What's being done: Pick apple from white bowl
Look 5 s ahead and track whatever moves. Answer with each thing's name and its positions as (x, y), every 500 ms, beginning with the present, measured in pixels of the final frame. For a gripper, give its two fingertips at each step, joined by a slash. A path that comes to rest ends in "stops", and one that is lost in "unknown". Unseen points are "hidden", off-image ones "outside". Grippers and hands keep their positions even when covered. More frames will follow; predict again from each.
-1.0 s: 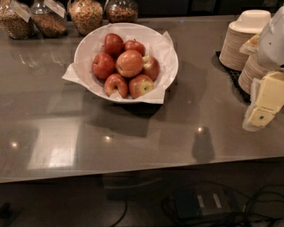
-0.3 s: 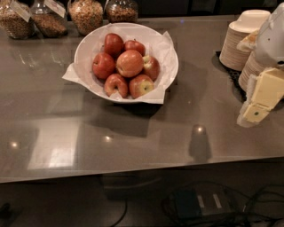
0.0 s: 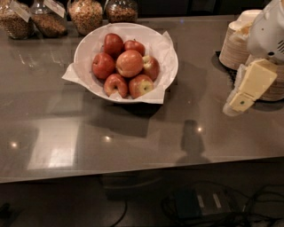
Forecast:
robot gripper with cream fingers: (229, 112)/(232, 38) (200, 94)/(213, 30) (169, 78)/(192, 27) (145, 73)/(173, 27) (134, 71)/(162, 28) (130, 73)/(157, 33) (126, 74)/(152, 38) (122, 76)/(147, 43) (118, 76)/(142, 47) (119, 73)/(138, 51) (118, 72)/(137, 51)

